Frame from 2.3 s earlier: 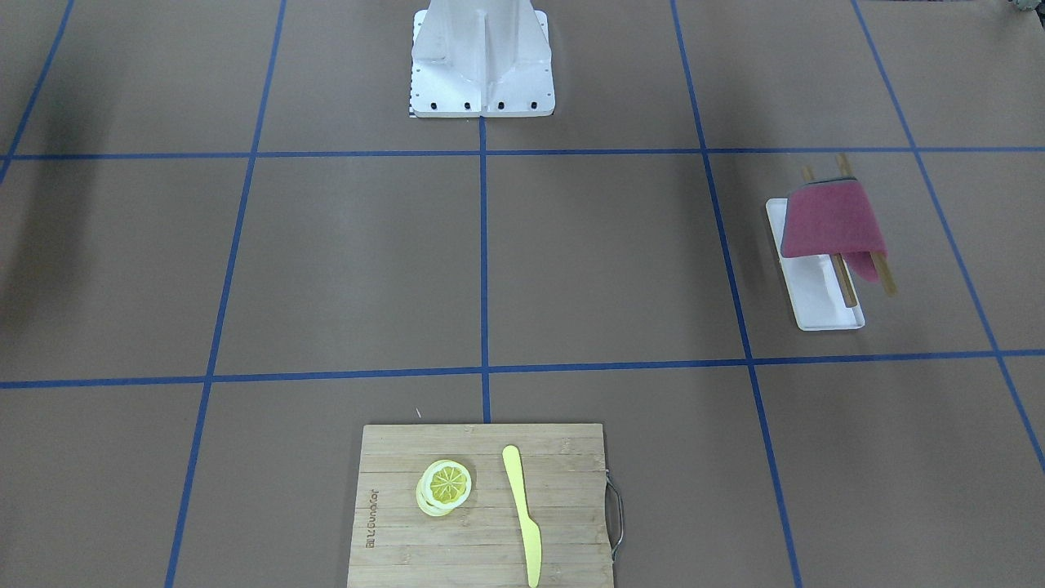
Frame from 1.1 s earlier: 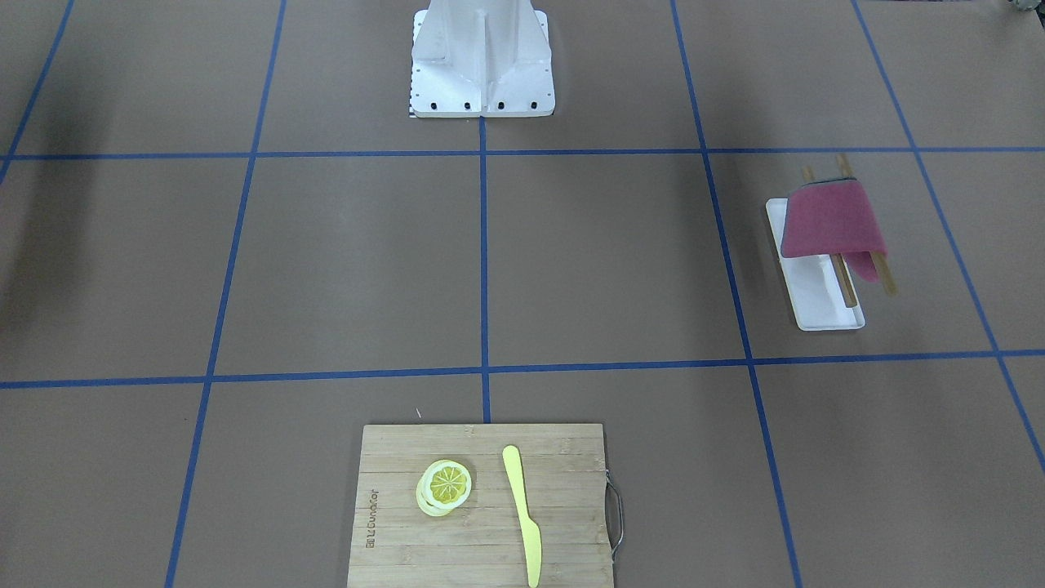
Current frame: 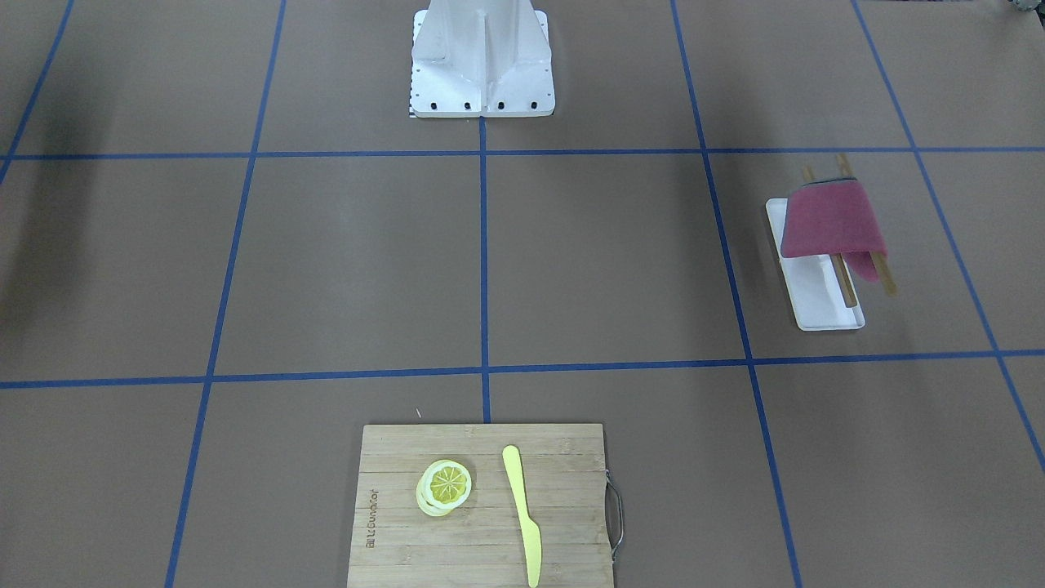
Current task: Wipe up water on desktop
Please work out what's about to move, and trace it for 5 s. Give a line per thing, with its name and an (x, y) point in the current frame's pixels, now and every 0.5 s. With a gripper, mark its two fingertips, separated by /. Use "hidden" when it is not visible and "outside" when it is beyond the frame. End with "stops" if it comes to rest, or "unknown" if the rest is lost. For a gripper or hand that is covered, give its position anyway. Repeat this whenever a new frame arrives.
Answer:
robot's left gripper: outside outside outside/(1031, 155) (1001, 191)/(951, 181) (960, 208)/(907, 198) (920, 218)/(871, 212) (896, 222)/(853, 218) (888, 224)/(857, 221) (884, 224)/(855, 221) (883, 225)/(856, 222) (871, 224)/(864, 224)

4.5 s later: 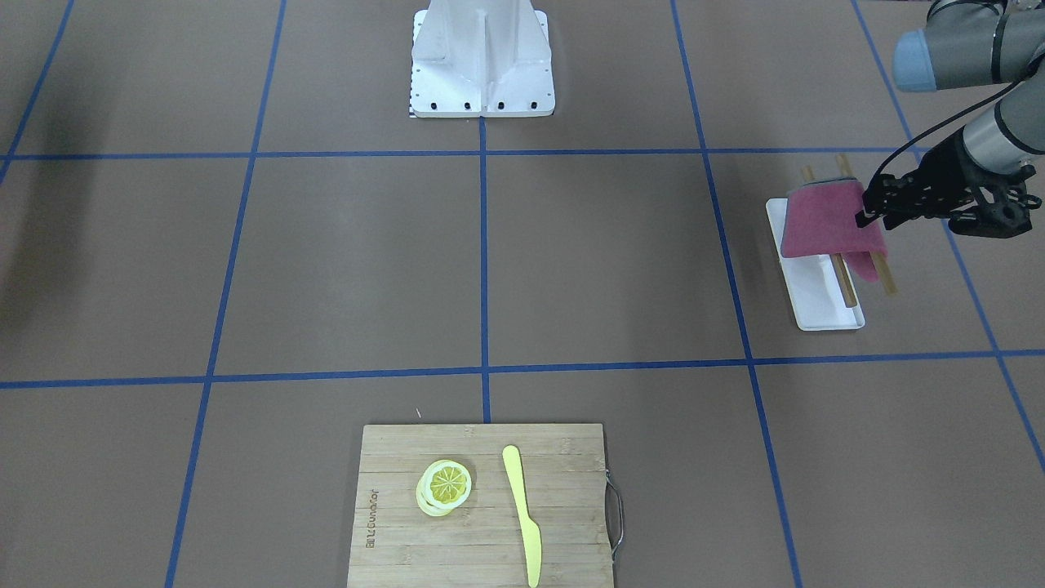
pink cloth: (833, 224) (836, 221) (840, 219) (831, 218) (766, 224) (683, 228) (582, 231) (480, 233) (412, 236) (397, 237) (396, 232)
robot's left gripper: (883, 225)/(856, 222) (871, 224)/(865, 224) (867, 220)/(864, 220) (864, 212)/(862, 211) (822, 215)/(820, 215) (660, 201)/(658, 201) (520, 200)/(518, 201) (433, 209)/(430, 209) (397, 207)/(395, 208) stops
robot's right gripper: outside outside outside outside outside outside (66, 177)/(2, 224) (211, 164)/(159, 222) (343, 152)/(296, 209) (392, 134)/(351, 183) (395, 136)/(353, 182)

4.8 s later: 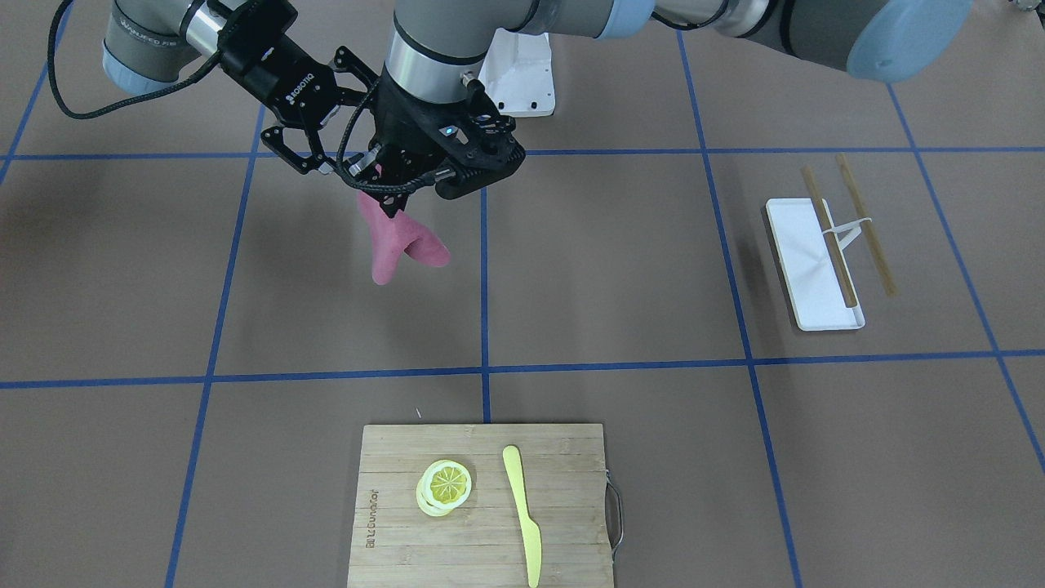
pink cloth: (397, 237) (395, 223) (393, 213) (392, 211) (394, 206) (370, 207) (230, 239) (90, 271) (2, 291) hidden hidden
robot's left gripper: (390, 209)/(388, 210) (392, 199)/(390, 200) (387, 186)/(385, 187) (385, 183)/(383, 184) (384, 182)/(381, 183) (404, 169)/(365, 182) (524, 175)/(462, 192) (673, 215)/(616, 229) (812, 235)/(757, 248) (942, 232)/(889, 243) (992, 220)/(937, 228)
robot's right gripper: (395, 134)/(354, 181) (392, 139)/(350, 184) (388, 142)/(349, 184) (386, 150)/(360, 177) (376, 162)/(373, 164) (367, 152)/(364, 155) (294, 169)/(291, 172) (137, 227)/(133, 228) outside outside outside

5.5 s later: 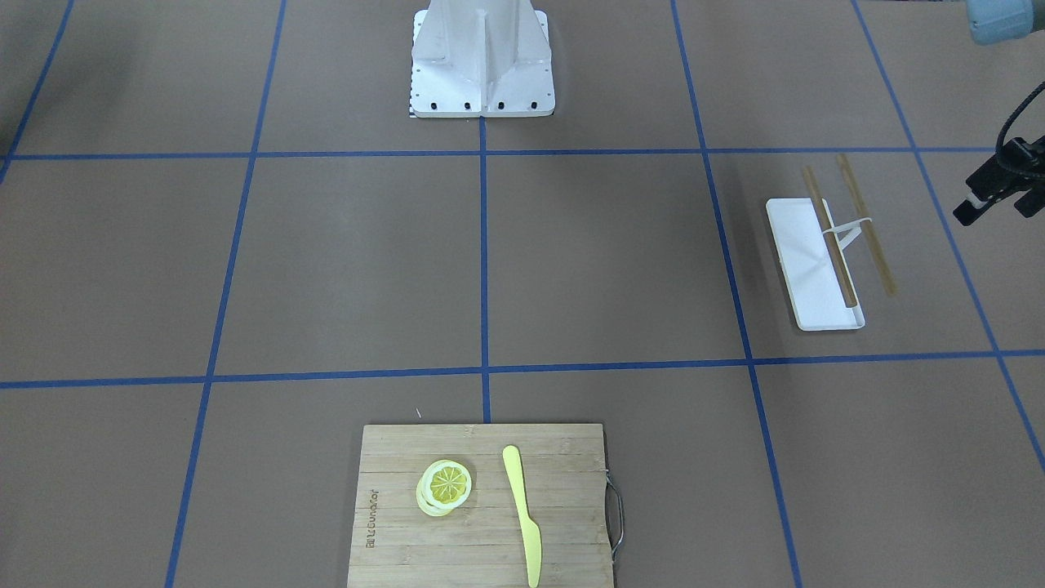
pink cloth: hidden hidden hidden hidden hidden (60, 250) (159, 239) (268, 227) (348, 218) (368, 217) (350, 221)
robot's left gripper: (1017, 213)/(961, 220) (1018, 213)/(961, 220) (1018, 212)/(960, 218) (1017, 206)/(960, 212) (1028, 203)/(970, 208) outside/(1042, 202) outside outside stops
robot's right gripper: outside outside outside outside outside (22, 220)/(18, 222) (183, 222)/(179, 223) (280, 210)/(276, 210) (368, 188)/(365, 188) (343, 196)/(340, 196) (235, 207)/(232, 208)

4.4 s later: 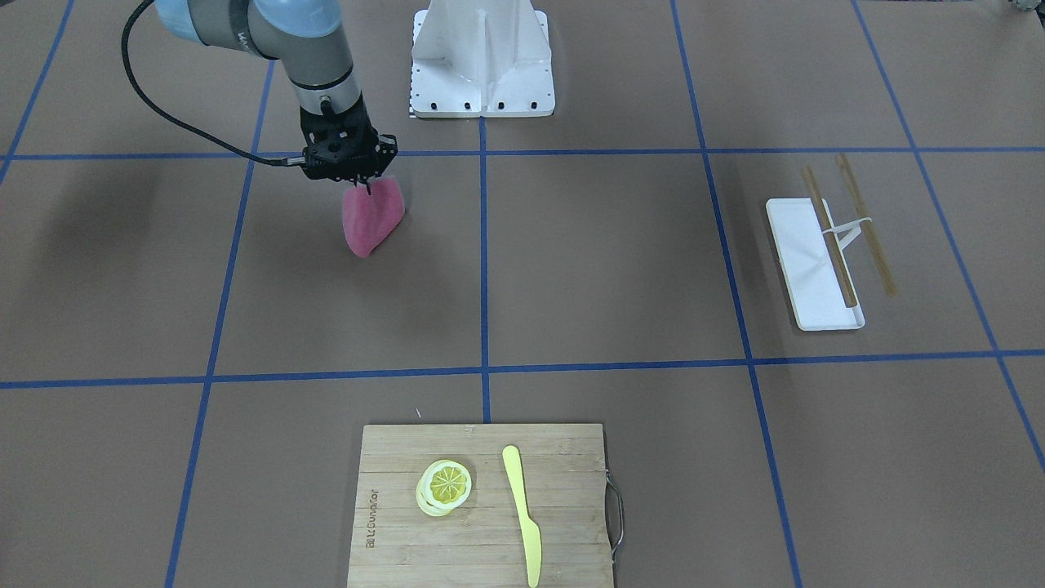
pink cloth: (372, 216) (354, 220) (336, 225) (322, 229) (325, 229) (328, 229) hidden hidden hidden hidden hidden
robot's right gripper: (365, 192)/(362, 192) (257, 204)/(254, 205) (224, 213)/(221, 214) (350, 204)/(347, 205) (411, 197)/(408, 197) (359, 211)/(355, 212) (249, 210)/(246, 211) (105, 195)/(101, 196) outside outside outside

